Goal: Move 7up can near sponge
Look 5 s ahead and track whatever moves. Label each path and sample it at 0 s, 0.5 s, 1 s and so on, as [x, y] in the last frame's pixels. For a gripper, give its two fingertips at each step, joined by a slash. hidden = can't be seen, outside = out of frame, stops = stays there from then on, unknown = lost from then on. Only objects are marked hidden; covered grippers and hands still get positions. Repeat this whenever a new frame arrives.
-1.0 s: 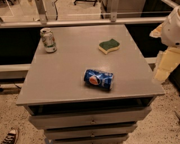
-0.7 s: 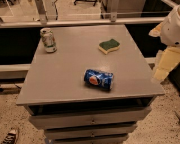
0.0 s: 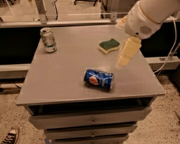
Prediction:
white and green 7up can: [48, 40] [48, 40] [48, 40] [48, 40] [48, 40] [48, 40] [48, 40] [48, 41] [49, 40] [60, 37] [77, 34]
robot gripper with yellow fingers: [119, 67]/[116, 26] [98, 61]/[98, 23] [97, 62]/[97, 24] [79, 57]/[82, 25] [60, 53]/[67, 25] [47, 49]/[54, 27] [41, 49]/[49, 31] [39, 45]/[44, 34] [40, 43]/[44, 34] [51, 39]/[55, 31] [68, 35]/[73, 28]

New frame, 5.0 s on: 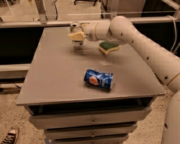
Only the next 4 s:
white and green 7up can: [77, 34] [79, 34] [87, 31] [97, 28] [104, 27] [107, 29] [108, 32] stops
robot gripper with yellow fingers: [68, 35]/[73, 28] [71, 35]/[76, 28] [79, 33]/[84, 25] [89, 29]/[95, 22] [96, 27]/[102, 22] [99, 29]/[105, 23] [100, 31]/[106, 26] [100, 33]/[107, 24] [99, 35]/[109, 23]

